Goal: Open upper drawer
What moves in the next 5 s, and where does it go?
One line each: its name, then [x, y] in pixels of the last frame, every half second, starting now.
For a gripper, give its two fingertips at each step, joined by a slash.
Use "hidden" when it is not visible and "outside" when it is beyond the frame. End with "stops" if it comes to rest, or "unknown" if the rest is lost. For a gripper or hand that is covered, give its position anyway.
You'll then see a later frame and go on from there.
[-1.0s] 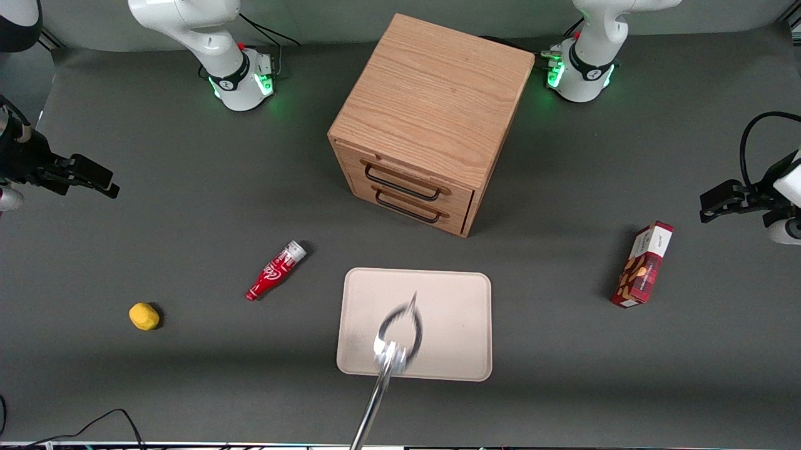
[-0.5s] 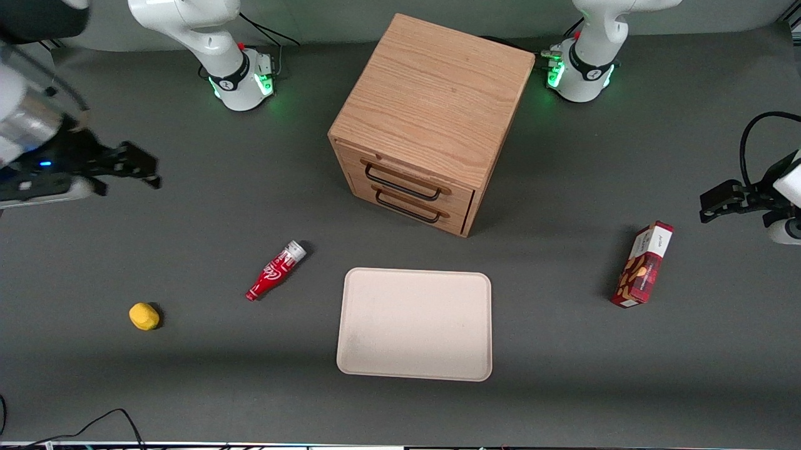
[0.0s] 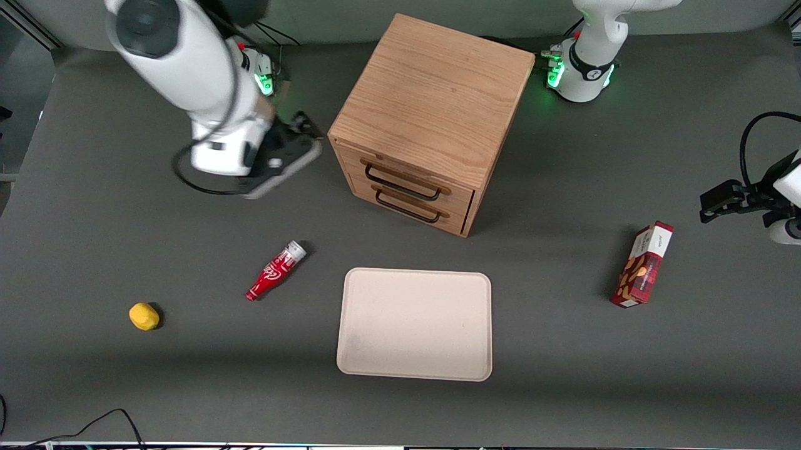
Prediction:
wooden upper drawer: [422, 136] [422, 136] [421, 138] [420, 140] [412, 156] [402, 180] [393, 199] [386, 216] [382, 224] stops
gripper: [275, 183]/[315, 155] [355, 209]/[383, 176] [379, 209]/[400, 174] [379, 222]/[399, 187] [366, 246]/[384, 210] [345, 269]/[366, 233] [332, 288]/[354, 251] [320, 308]/[345, 273] [286, 259]/[321, 227] [74, 213]/[128, 202] [48, 208]/[100, 207]

